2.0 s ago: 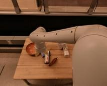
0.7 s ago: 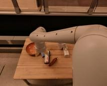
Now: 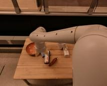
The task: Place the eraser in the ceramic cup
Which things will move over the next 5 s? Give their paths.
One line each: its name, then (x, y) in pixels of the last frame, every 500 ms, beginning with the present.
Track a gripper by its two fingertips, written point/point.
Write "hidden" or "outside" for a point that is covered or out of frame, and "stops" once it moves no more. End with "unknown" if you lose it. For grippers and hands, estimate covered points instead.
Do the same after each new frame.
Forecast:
robot's right gripper: (37, 57)/(48, 56) (37, 53)/(47, 51) (40, 45)/(50, 45) (43, 49)/(53, 49) (46, 51)/(55, 51) (46, 53)/(54, 53) (44, 53)/(52, 54) (44, 53)/(52, 54) (43, 54)/(52, 54) (42, 54)/(50, 54) (42, 54)/(48, 54)

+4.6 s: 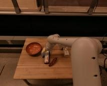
black and white eraser: (47, 57) (47, 57) (47, 56) (48, 54) (55, 47) (62, 40) (62, 32) (61, 31) (63, 35) (64, 34) (62, 35)
blue sponge: (46, 54) (45, 54) (44, 55) (43, 55) stops
robot's right gripper: (42, 54)/(50, 54) (42, 54)/(47, 54) (44, 54)/(44, 54) (47, 50)/(47, 50) (55, 43)/(55, 43) (63, 36)/(64, 36) (62, 27)/(62, 27) (61, 26)/(62, 26) (64, 31)/(65, 31) (64, 29)/(65, 29) (63, 31)/(63, 31)

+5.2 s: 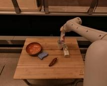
black and white eraser: (63, 36) (62, 34) (61, 35) (61, 37) (62, 38) (62, 38) (62, 38) (60, 37) (60, 38) stops
robot's right gripper: (63, 31)/(64, 31) (62, 30)/(63, 30) (61, 31)/(61, 31) (61, 33)/(61, 33) (62, 34)/(62, 34) (62, 35)/(62, 35) (63, 34)/(64, 34) (60, 33)/(61, 33) (57, 34)/(61, 34) stops

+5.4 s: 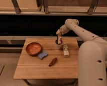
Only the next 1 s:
black and white eraser: (59, 38) (59, 40) (58, 41)
robot's right gripper: (57, 34)/(61, 34) (56, 34)/(61, 34) (55, 34)/(63, 34)

